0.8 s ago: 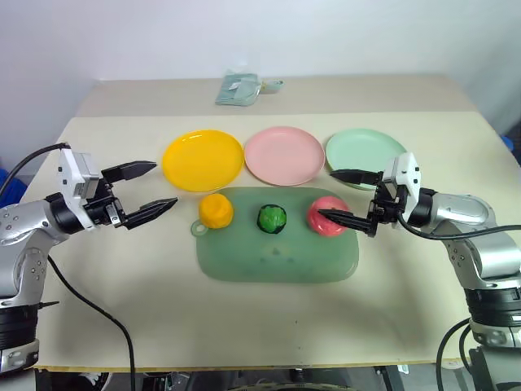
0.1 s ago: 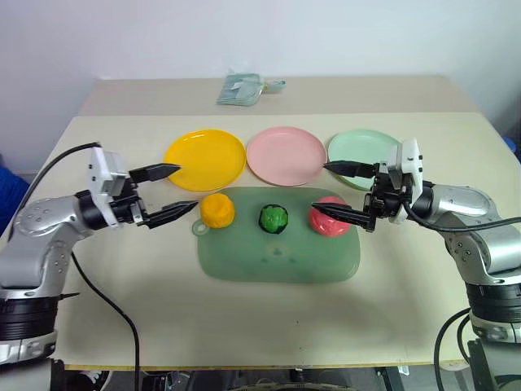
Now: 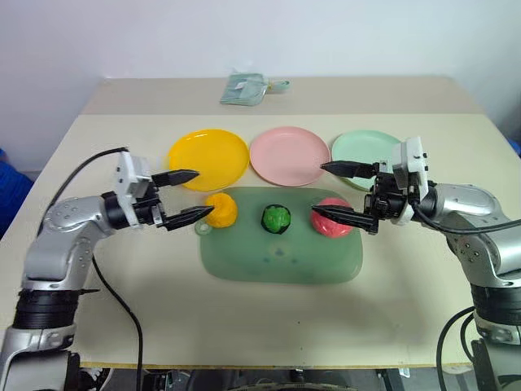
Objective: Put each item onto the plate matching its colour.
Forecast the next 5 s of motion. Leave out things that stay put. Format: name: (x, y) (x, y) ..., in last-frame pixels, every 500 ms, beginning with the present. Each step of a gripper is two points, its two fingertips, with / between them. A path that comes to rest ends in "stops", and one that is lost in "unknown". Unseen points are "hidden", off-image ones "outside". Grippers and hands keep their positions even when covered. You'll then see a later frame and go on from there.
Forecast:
yellow toy pepper: (218, 210) (218, 210) (213, 187) (204, 169) (195, 152) stops
green toy cabbage: (272, 218) (272, 218) (272, 218) (272, 218) (272, 218) (272, 218) (272, 218) (274, 165) (327, 155) (344, 152) (340, 153)
left gripper: (199, 173)/(215, 207) (225, 190)/(238, 222) (215, 173)/(230, 196) (200, 150)/(221, 172) (186, 127)/(212, 148) (191, 172)/(205, 206) (195, 191)/(208, 228) (196, 169)/(213, 205) (206, 173)/(221, 208) (205, 184)/(218, 219) (204, 191)/(214, 227)
right gripper: (320, 166)/(311, 207) (317, 165)/(307, 207) (316, 165)/(305, 207) (302, 161)/(290, 204) (287, 158)/(274, 200) (266, 185)/(259, 226) (264, 200)/(258, 228) (267, 153)/(260, 173) (322, 142)/(316, 152) (331, 156)/(321, 178) (325, 182)/(316, 214)

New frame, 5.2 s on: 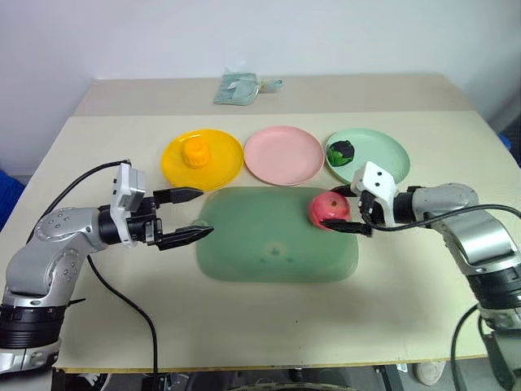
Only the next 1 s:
red toy pomegranate: (329, 210) (294, 144) (297, 147)
left gripper: (204, 192)/(214, 228) (186, 166)/(206, 195) (195, 176)/(213, 207)
right gripper: (327, 191)/(319, 222) (289, 135)/(279, 156) (336, 88)/(307, 108)

